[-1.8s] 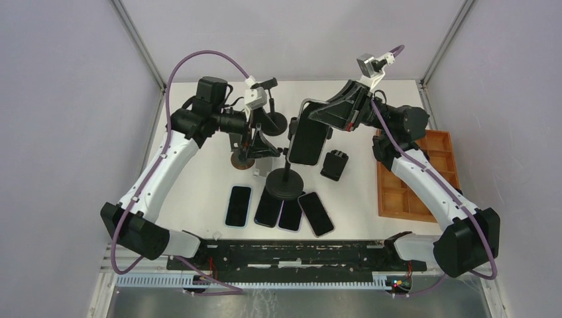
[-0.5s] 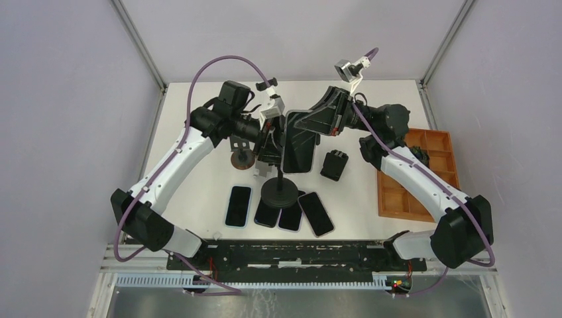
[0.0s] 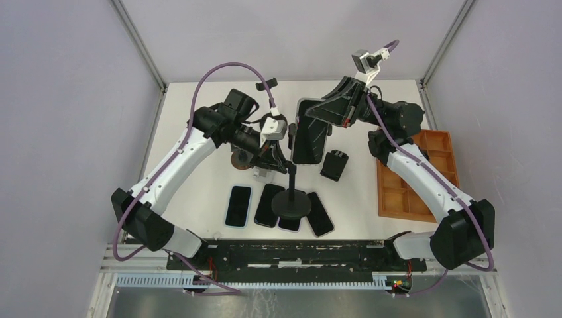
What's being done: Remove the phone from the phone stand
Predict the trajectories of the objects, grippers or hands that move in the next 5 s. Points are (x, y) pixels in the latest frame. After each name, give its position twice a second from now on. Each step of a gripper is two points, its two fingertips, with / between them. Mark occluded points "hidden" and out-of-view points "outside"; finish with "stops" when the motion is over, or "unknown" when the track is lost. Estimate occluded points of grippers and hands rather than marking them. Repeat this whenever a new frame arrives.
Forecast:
black phone with light rim: (310, 132) (317, 127) (316, 138) (308, 138) (301, 150) (298, 162) (295, 166) (293, 168) (297, 153) (309, 126) (332, 107)
black round-base clamp phone stand: (297, 173) (297, 152) (299, 169) (292, 163) (288, 174) (281, 181) (276, 185) (274, 185) (274, 186) (268, 193) (272, 186)
robot's left gripper: (288, 170)/(288, 171) (292, 136)/(291, 158) (304, 131)/(299, 153) (305, 140)/(298, 163) (301, 149)/(298, 159) (294, 159)/(291, 169) (290, 166)/(287, 175) (291, 166)/(287, 175) (293, 165)/(289, 175) (286, 180)/(282, 189) (290, 172)/(286, 181)
robot's right gripper: (307, 108)/(305, 107) (317, 105)/(315, 103) (313, 113)/(311, 111) (303, 115)/(301, 113) (288, 125)/(286, 124) (283, 133)/(279, 127) (288, 151)/(284, 141) (288, 152)/(287, 149) (289, 141)/(288, 140) (309, 106)/(308, 104) (339, 81)/(340, 79)

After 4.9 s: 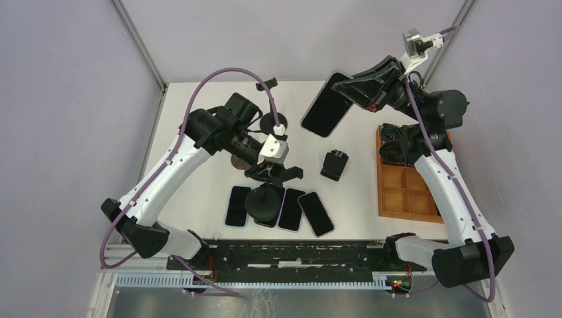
black phone with light rim: (328, 105) (353, 123) (363, 144) (358, 181) (354, 208) stops
black round-base clamp phone stand: (269, 191) (292, 151) (301, 128) (305, 129) stops
robot's left gripper: (287, 177)/(283, 185) (314, 130)/(312, 138) (316, 107)/(316, 114) (321, 108)/(320, 115) (318, 91)/(318, 115) (296, 75)/(304, 101) (276, 102)/(288, 122) (256, 99)/(273, 117) (253, 102)/(270, 120) stops
robot's right gripper: (335, 82)/(335, 80) (370, 96)/(372, 96) (367, 126)/(369, 126) (353, 160)/(355, 161) (349, 195)/(351, 195) (344, 193)/(346, 193) (348, 178)/(363, 179) (316, 192)/(337, 185) (304, 210)/(325, 199) (308, 203)/(330, 196) (313, 197)/(336, 191)

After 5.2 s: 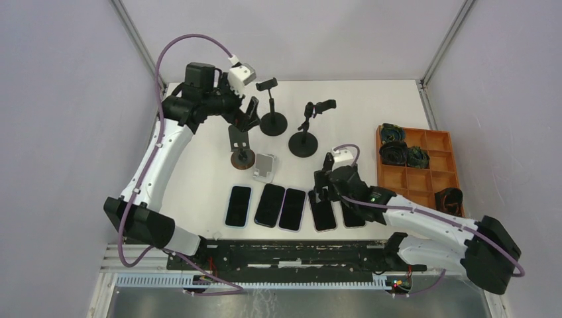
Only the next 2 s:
robot's left gripper: (242, 104)/(260, 120) (178, 119)/(201, 124) (199, 153)/(218, 156) (213, 149)/(233, 154) (205, 153)/(227, 157)
robot's right gripper: (316, 187)/(339, 182) (364, 152)/(391, 158) (387, 170)/(412, 178) (390, 165)/(416, 172) (388, 157)/(414, 163)

